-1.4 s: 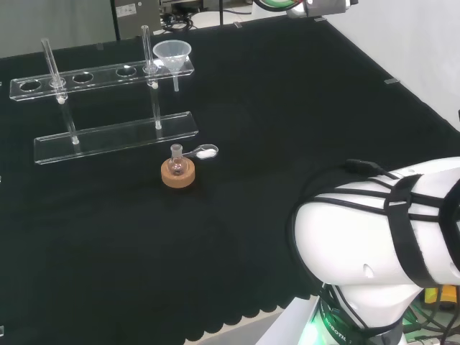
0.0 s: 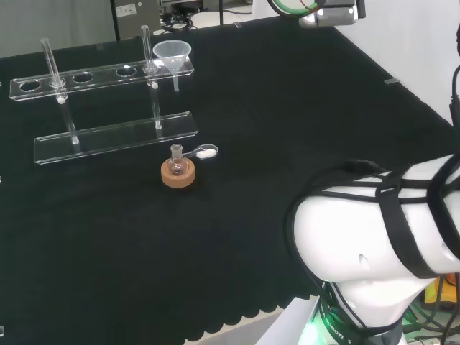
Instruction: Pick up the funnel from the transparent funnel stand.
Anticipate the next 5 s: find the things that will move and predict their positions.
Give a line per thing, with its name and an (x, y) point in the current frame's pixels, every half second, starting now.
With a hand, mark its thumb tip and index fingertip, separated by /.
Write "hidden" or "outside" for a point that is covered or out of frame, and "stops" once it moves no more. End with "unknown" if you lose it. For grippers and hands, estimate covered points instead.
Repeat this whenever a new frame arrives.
white robot hand: outside outside outside outside (183, 39)/(195, 14) (174, 51)/(183, 24) (165, 63)/(172, 33) (160, 70)/(166, 40) (163, 75)/(168, 46) (172, 74)/(171, 52) (172, 70)/(169, 48)

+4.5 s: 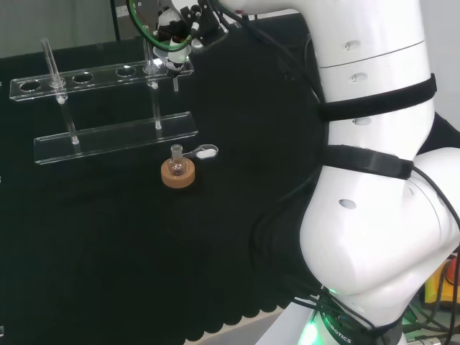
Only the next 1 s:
translucent plastic funnel: (173, 58) (171, 54) (170, 40)
white robot hand: (172, 74)/(171, 52) (172, 70)/(169, 48) (172, 57)/(169, 35)

